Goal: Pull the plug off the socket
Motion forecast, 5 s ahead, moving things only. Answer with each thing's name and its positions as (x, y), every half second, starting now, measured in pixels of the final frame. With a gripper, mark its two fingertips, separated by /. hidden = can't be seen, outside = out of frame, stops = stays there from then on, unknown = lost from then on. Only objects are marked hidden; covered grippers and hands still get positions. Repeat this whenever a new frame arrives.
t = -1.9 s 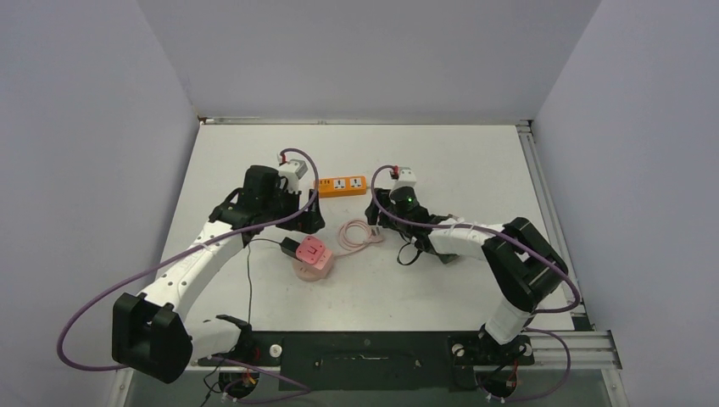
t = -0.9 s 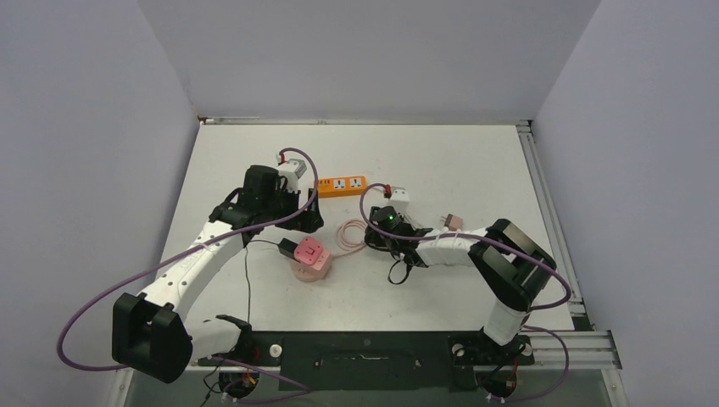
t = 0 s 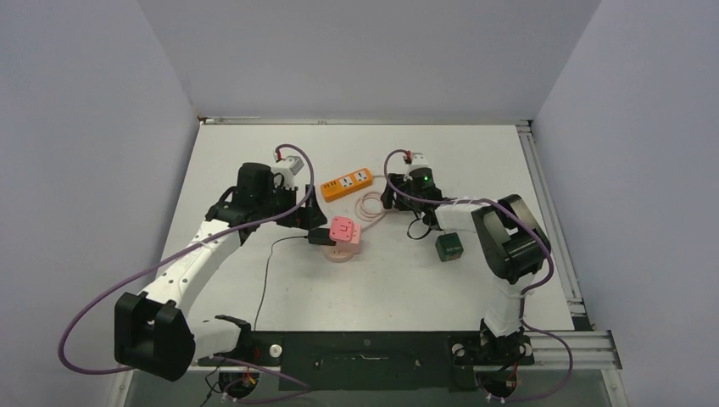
pink flat plug: (343, 229) (343, 229) hidden hidden hidden hidden hidden hidden hidden hidden (358, 229)
robot's left gripper: (301, 214)/(327, 220) (289, 220)/(313, 215) (281, 217)/(306, 211) stops
robot's right gripper: (382, 198)/(400, 198) (361, 191)/(391, 187) (320, 215)/(353, 205) (323, 226)/(355, 214) (332, 222)/(364, 212) (350, 210)/(383, 203) (354, 212)/(389, 205) (330, 226)/(364, 214) (339, 227)/(371, 216) (353, 218)/(386, 209) (351, 213)/(387, 206)

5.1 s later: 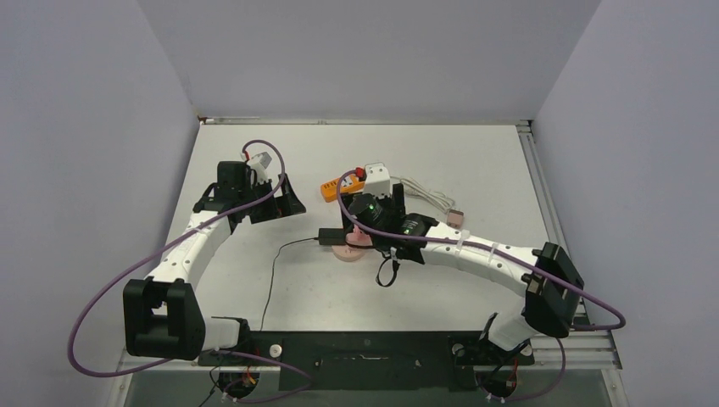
robot's left gripper: (279, 214)/(305, 208) (279, 214)/(304, 208) (291, 215)/(317, 214) (330, 220)/(348, 219) (339, 228)/(348, 227) (341, 231)/(349, 230) (342, 230)/(350, 229) (345, 229)/(350, 228) stops
robot's right gripper: (350, 214)/(386, 207) (354, 221)/(380, 216) (356, 220)/(361, 218) (355, 219)/(360, 216) (357, 217)/(362, 215) (357, 217)/(362, 214) (355, 219)/(360, 216) (351, 223)/(362, 217) (354, 228)/(362, 223) stops

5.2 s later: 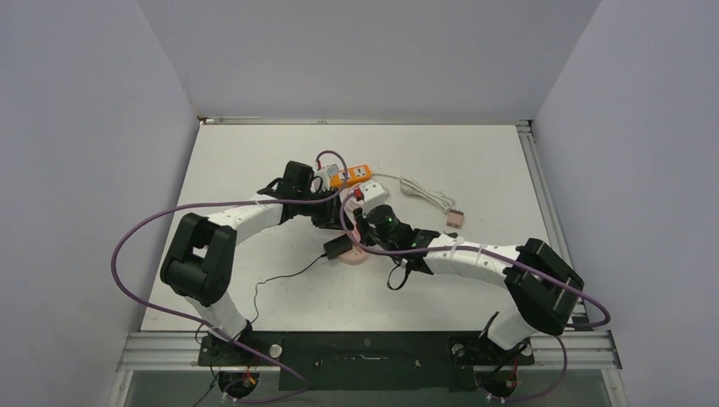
robot's right gripper: (357, 226)/(363, 223) (360, 227)/(366, 224) (362, 227)/(368, 224) (363, 230)/(369, 227) (366, 226)/(372, 224) (365, 229)/(371, 227) (368, 227)/(374, 225) (368, 231)/(374, 229) (372, 227)/(378, 225) (370, 229)/(376, 226) (373, 221)/(379, 218)

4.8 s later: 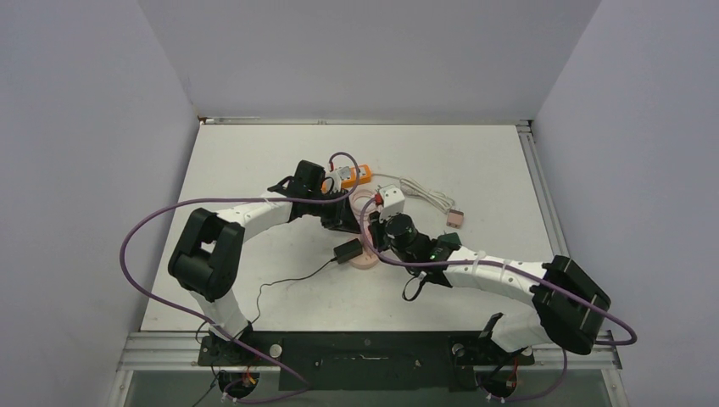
robot's left gripper: (359, 232)/(360, 231) (349, 230)/(363, 229) (326, 200)/(350, 203) (327, 223)/(351, 226) (326, 230)/(351, 234) (331, 243)/(352, 246) (333, 247)/(352, 249) (339, 250)/(353, 251) (343, 250)/(354, 251) stops
robot's right gripper: (371, 226)/(377, 223) (399, 199)/(406, 198) (421, 205)/(427, 206) (419, 210)/(437, 214) (419, 202)/(448, 207) (364, 232)/(391, 218) (359, 240)/(386, 224) (360, 240)/(388, 225) (363, 238)/(388, 226) stops

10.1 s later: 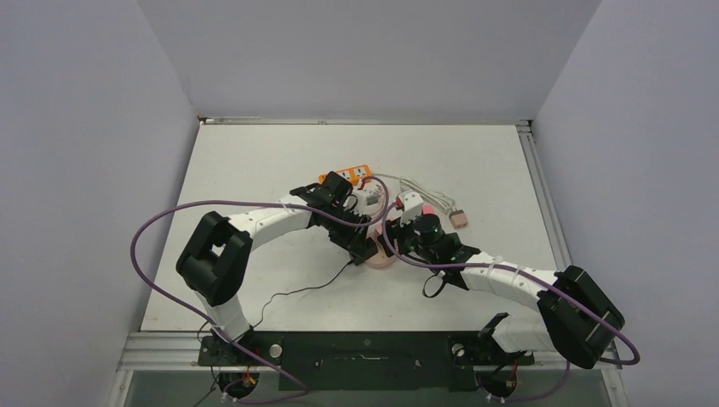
pink cube adapter: (389, 238) (388, 239) (388, 239) (388, 240) (383, 245) (387, 242) (388, 241) (384, 243) (392, 226) (407, 223) (427, 221)
round pink socket: (380, 253) (379, 253) (378, 253) (379, 254) (376, 256) (378, 256) (378, 255) (373, 254) (368, 239) stops
black power adapter: (364, 252) (363, 253) (362, 253) (363, 253) (360, 255) (361, 255) (362, 254) (357, 255) (352, 245) stops
robot's left gripper: (356, 251)/(363, 255) (355, 251)/(363, 255) (354, 252)/(362, 256) (356, 249)/(363, 253) (353, 254)/(361, 258) (354, 252)/(361, 256) (354, 252)/(361, 256) (352, 256)/(359, 260) (345, 246)/(353, 250) (344, 243)/(351, 247) (332, 235)/(355, 249)
robot's right gripper: (381, 236)/(399, 227) (379, 237)/(397, 228) (377, 238)/(395, 228) (382, 235)/(400, 227) (375, 243)/(394, 232) (379, 238)/(397, 229) (380, 238)/(398, 230) (375, 245)/(394, 234) (383, 225)/(403, 219) (409, 214)/(430, 213) (424, 216)/(445, 218)

